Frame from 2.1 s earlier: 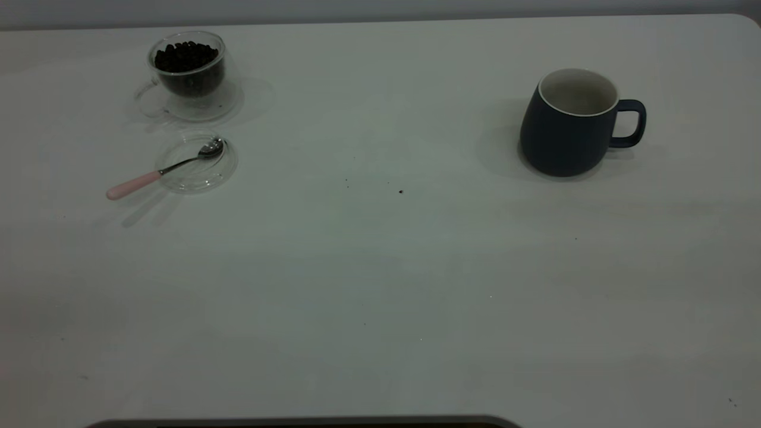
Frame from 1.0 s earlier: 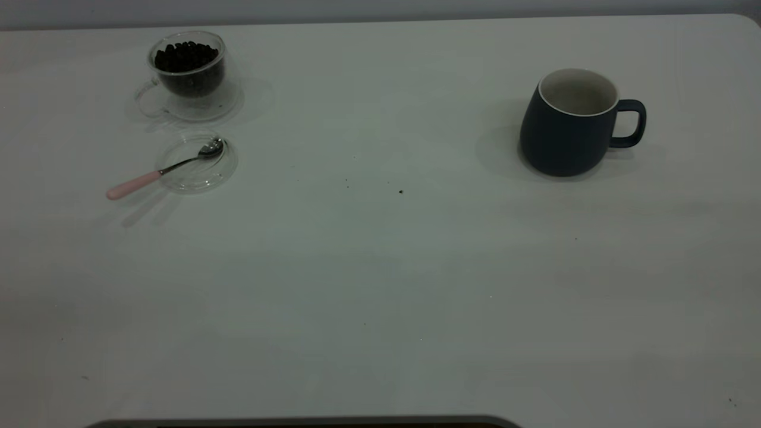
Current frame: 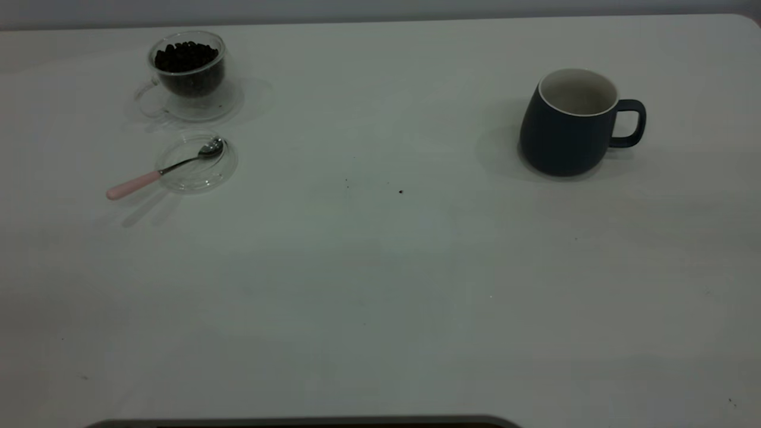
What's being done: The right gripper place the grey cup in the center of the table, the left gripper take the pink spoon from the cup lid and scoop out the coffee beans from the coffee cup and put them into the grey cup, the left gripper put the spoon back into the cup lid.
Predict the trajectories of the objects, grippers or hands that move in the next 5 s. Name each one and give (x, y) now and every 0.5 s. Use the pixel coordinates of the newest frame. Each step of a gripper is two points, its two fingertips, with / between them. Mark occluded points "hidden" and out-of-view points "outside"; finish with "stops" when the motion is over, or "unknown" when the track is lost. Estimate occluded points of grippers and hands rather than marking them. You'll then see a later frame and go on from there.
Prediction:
dark grey mug: (575, 122) (575, 122) (575, 122) (575, 122) (567, 121) (515, 120) (438, 127) (422, 128) stops
robot's right gripper: outside outside (740, 76)/outside (678, 107)/(697, 62) (628, 122)/(640, 77) (561, 132)/(568, 87) (450, 136)/(459, 89) (425, 76)/(449, 31) outside outside outside

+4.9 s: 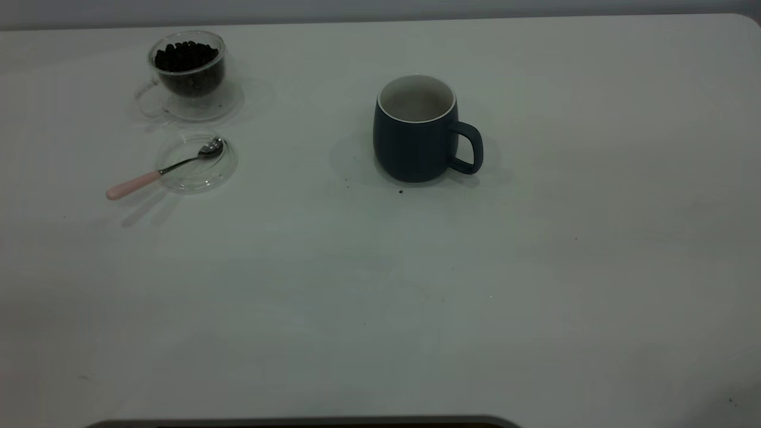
robot's left gripper: outside outside outside outside outside outside outside outside outside outside/(6, 42) outside

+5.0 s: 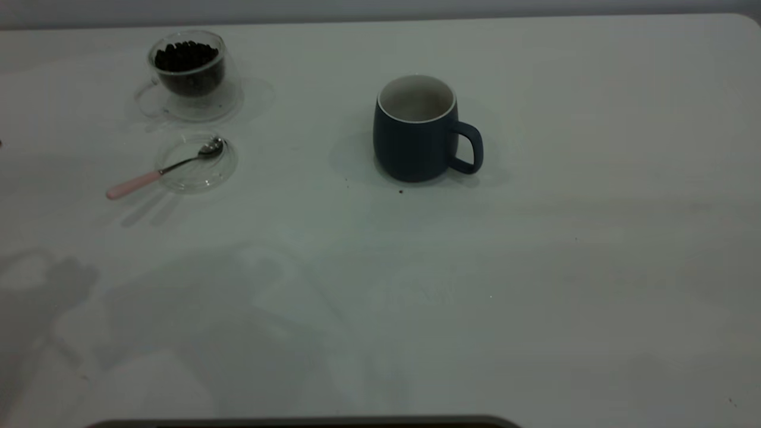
robot's left gripper: outside (5, 202)/(62, 152) (92, 238)/(131, 191) (125, 244)/(162, 204) (103, 202)/(146, 161) (102, 118)/(153, 89) (139, 98)/(182, 72) (142, 97)/(183, 71) (133, 97)/(173, 68) (110, 54)/(159, 40) (73, 106)/(135, 110)

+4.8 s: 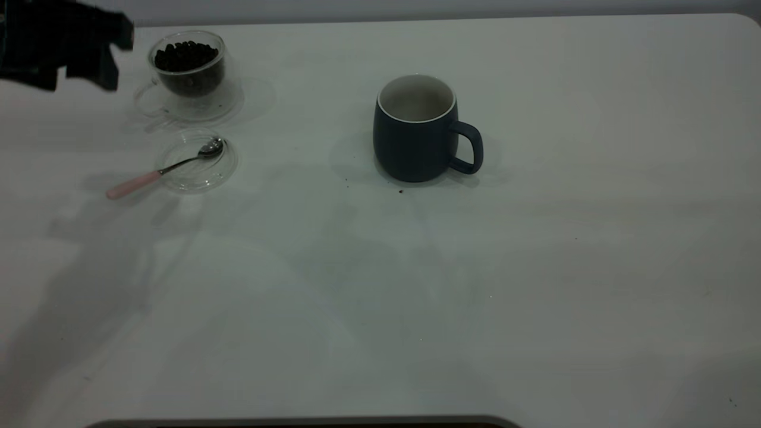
robot's left gripper: (65, 73)/(126, 73) (100, 111)/(158, 112) (155, 163)/(204, 167) (142, 192)/(187, 202) (96, 189)/(138, 205) (70, 158)/(112, 175) (85, 175)/(131, 185) (109, 183)/(153, 193) (135, 191)/(166, 214) (104, 177)/(132, 203) (72, 167)/(113, 174)

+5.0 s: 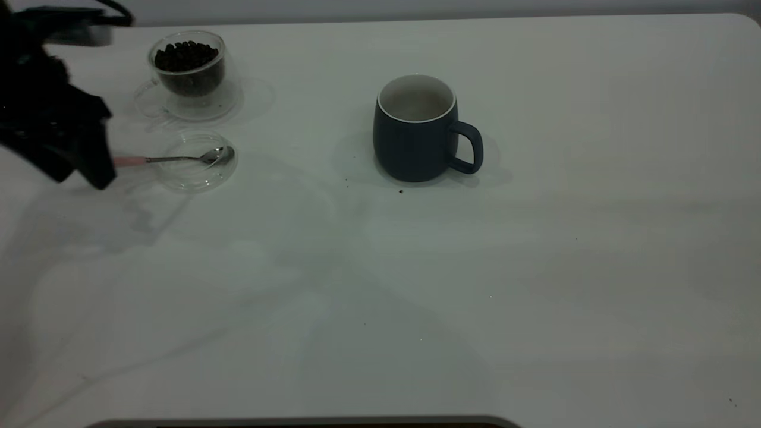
pink-handled spoon: (160, 159) (160, 159) (160, 159) (160, 159) (160, 159) (161, 159) (165, 154) (167, 149) (161, 147) (151, 131) (138, 99)
robot's left gripper: (72, 167)/(113, 174) (10, 166)/(53, 161) (31, 115)/(59, 106) (33, 146)/(53, 131) (75, 163)/(90, 148) (93, 168)/(107, 151) (98, 156)/(110, 137) (103, 149)/(107, 143) (102, 142)/(105, 137) (85, 131)/(88, 125) (57, 77)/(59, 71)

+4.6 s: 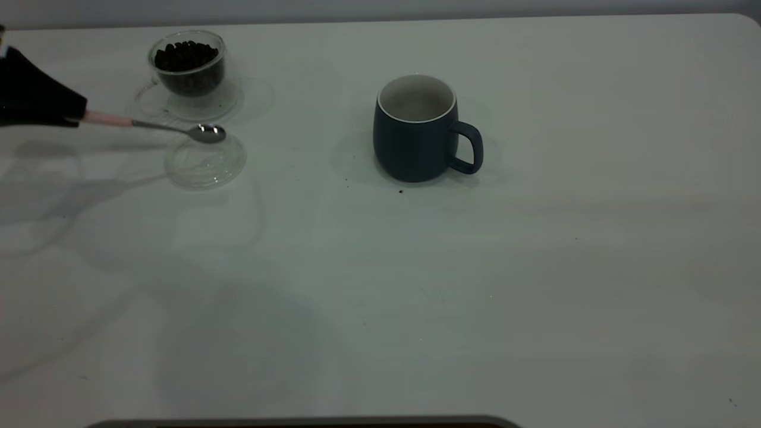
pink-handled spoon: (147, 125) (134, 90) (121, 54) (117, 29) (147, 42) (160, 49) (150, 50) (151, 50) (137, 51) (139, 51) (152, 59)
robot's left gripper: (78, 115)/(81, 109) (43, 40)/(45, 34) outside outside (97, 13)/(102, 14) (109, 28)/(114, 27) (96, 31)/(100, 28) (96, 32)/(101, 27) (78, 33)/(83, 27) (78, 37)/(81, 30) (97, 52)/(99, 44)

